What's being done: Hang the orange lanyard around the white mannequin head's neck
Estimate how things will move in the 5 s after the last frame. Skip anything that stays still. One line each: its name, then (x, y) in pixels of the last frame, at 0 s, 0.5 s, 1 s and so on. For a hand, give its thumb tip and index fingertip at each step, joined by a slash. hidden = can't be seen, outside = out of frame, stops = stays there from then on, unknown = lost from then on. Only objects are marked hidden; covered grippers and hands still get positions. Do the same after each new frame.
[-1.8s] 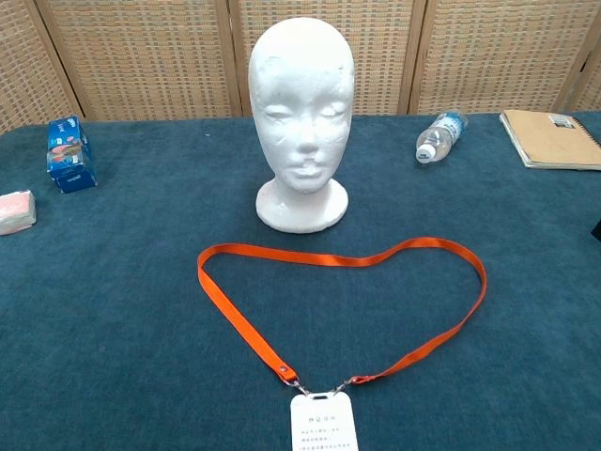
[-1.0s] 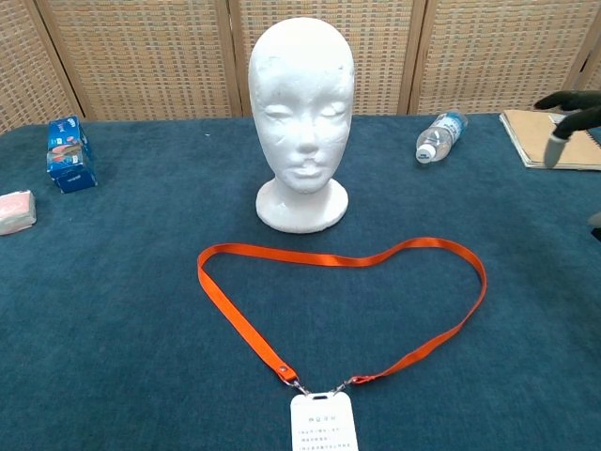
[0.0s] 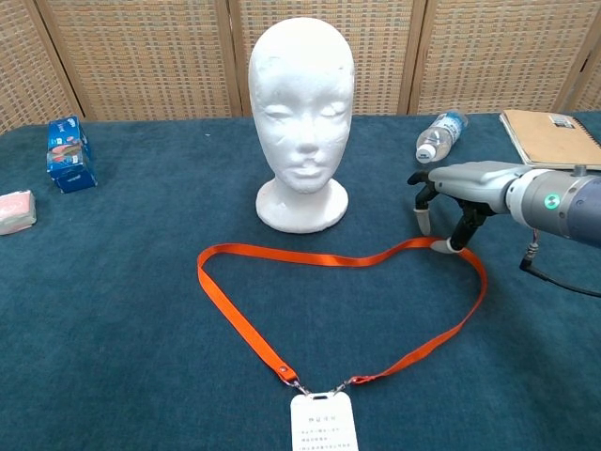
orange lanyard with white badge: (332, 344) (333, 344) (334, 345) (335, 343) (336, 342) (337, 342) (336, 343) (332, 320) (307, 246) (292, 174) (291, 129)
left robot hand: outside outside outside (108, 242)/(143, 165) (200, 244)/(222, 214) (224, 254)/(235, 245) (228, 254)/(232, 248) (211, 214)/(214, 209) (181, 118)/(184, 112) (178, 46)/(179, 40) (191, 14)/(191, 8)
right robot hand: (432, 245)/(426, 233) (430, 246)/(428, 239) (429, 244)/(430, 241) (435, 235)/(436, 232) (439, 234)/(440, 231) (441, 234)/(442, 230) (443, 235)/(444, 232) (435, 192)/(435, 188) (434, 94)/(433, 87) outside outside

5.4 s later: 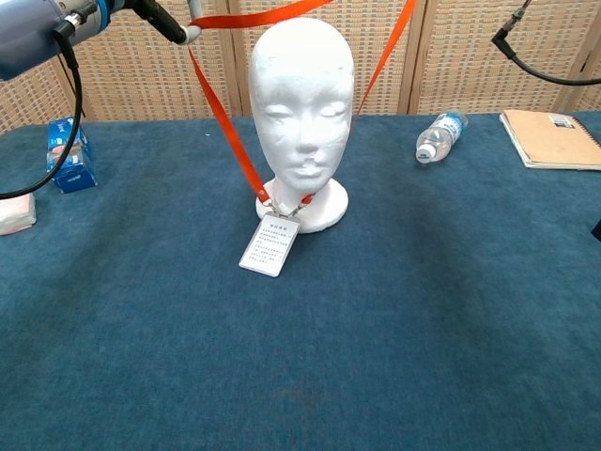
orange lanyard with white badge: (293, 126) (291, 179) (285, 210) (282, 214) (282, 214) (282, 214) (282, 214) (280, 216) (277, 230) (277, 252) (280, 267)
left robot hand: (198, 29)/(197, 22) (216, 58)/(215, 9) (195, 59)/(199, 0) (128, 105)/(150, 14) (113, 171)/(158, 99) (157, 215)/(206, 179) (213, 254)/(252, 227) (236, 274)/(273, 249) (236, 295)/(276, 272) (245, 328)/(290, 311) (262, 365)/(312, 356)
right robot hand: outside (405, 26)/(394, 0) (426, 20)/(417, 0) (496, 41)/(494, 0) outside outside outside outside outside outside outside

